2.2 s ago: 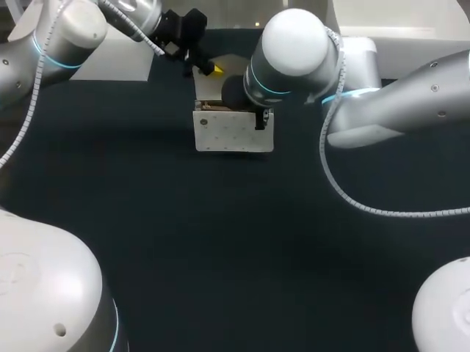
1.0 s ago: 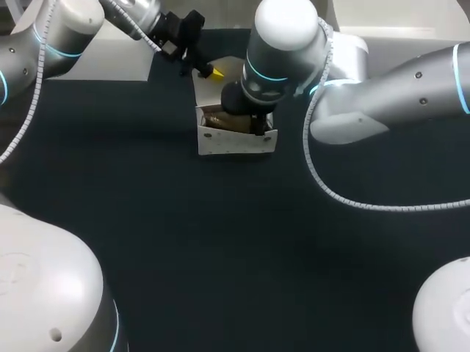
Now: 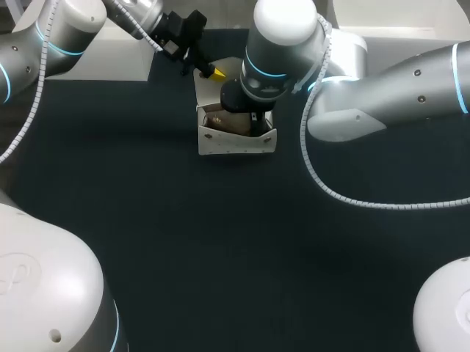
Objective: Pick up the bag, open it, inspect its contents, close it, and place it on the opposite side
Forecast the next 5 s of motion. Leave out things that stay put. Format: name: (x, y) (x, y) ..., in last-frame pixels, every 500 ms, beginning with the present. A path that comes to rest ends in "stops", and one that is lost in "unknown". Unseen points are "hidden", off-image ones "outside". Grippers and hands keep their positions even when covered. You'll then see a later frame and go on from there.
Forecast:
robot's left gripper: (220, 73) (221, 72) (222, 73) (222, 74) (224, 75) (225, 77) (225, 76) (223, 75) (224, 81) (222, 85) (224, 85)
robot's right gripper: (252, 114) (252, 112) (252, 97) (256, 99) (258, 114) (258, 124) (254, 123) (254, 137) (252, 136) (255, 134) (253, 130)

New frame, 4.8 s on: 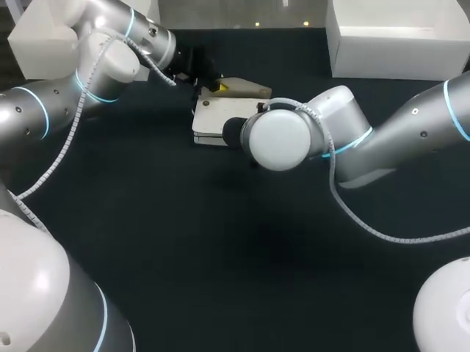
small white flap handbag: (231, 114) (231, 114) (231, 114) (230, 116) (230, 120) (231, 120) (231, 120) (231, 118) (231, 121) (231, 125) (231, 125)
robot's left gripper: (224, 85) (225, 85) (224, 85) (224, 85) (222, 100) (220, 93) (221, 82) (221, 82) (219, 90) (218, 106) (217, 110)

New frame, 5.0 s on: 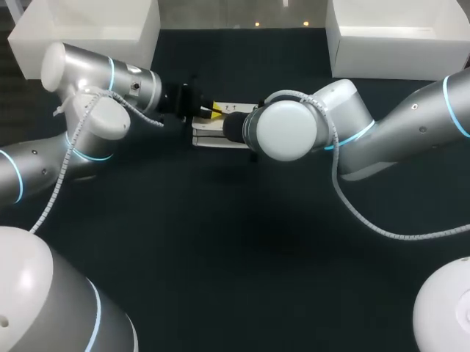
robot's left gripper: (217, 110) (217, 108) (217, 110) (217, 110) (218, 110) (219, 111) (216, 104) (205, 93) (192, 78) (184, 77) (188, 77)
robot's right gripper: (253, 128) (253, 128) (254, 129) (253, 129) (253, 129) (254, 129) (253, 128) (253, 124) (262, 100) (267, 92) (271, 89)

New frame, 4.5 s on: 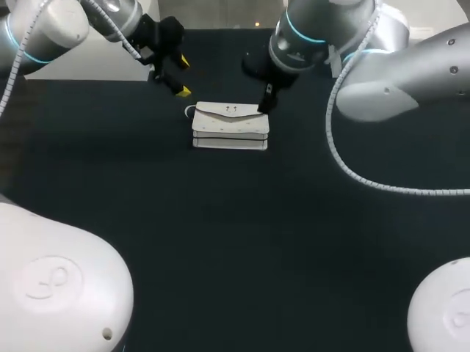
robot's left gripper: (184, 77) (188, 77) (186, 77) (183, 80) (183, 93) (186, 102) (190, 106) (194, 106) (196, 107) stops
robot's right gripper: (267, 92) (271, 89) (279, 83) (283, 89) (278, 98) (276, 107) (272, 110) (266, 110) (261, 111) (261, 114) (261, 116)

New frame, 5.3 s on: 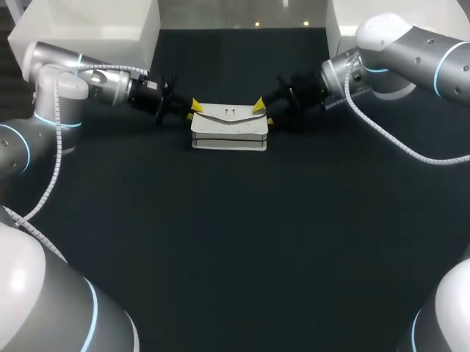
small white flap handbag: (229, 127) (230, 127) (230, 127) (229, 127) (238, 127) (249, 126) (260, 126) (266, 125) (317, 117) (355, 110) (363, 110)
robot's left gripper: (197, 110) (197, 111) (190, 107) (180, 107) (172, 109) (159, 107) (152, 101) (146, 100) (122, 94) (110, 89) (103, 89)
robot's right gripper: (261, 115) (262, 116) (267, 116) (267, 124) (265, 125) (285, 122) (299, 122) (303, 121) (355, 114) (391, 106) (403, 108)

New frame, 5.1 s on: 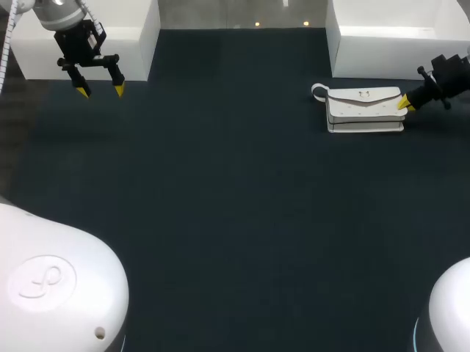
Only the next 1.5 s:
small white flap handbag: (365, 110) (373, 106) (382, 102) (389, 98)
robot's right gripper: (403, 108) (413, 106) (428, 97) (429, 96)

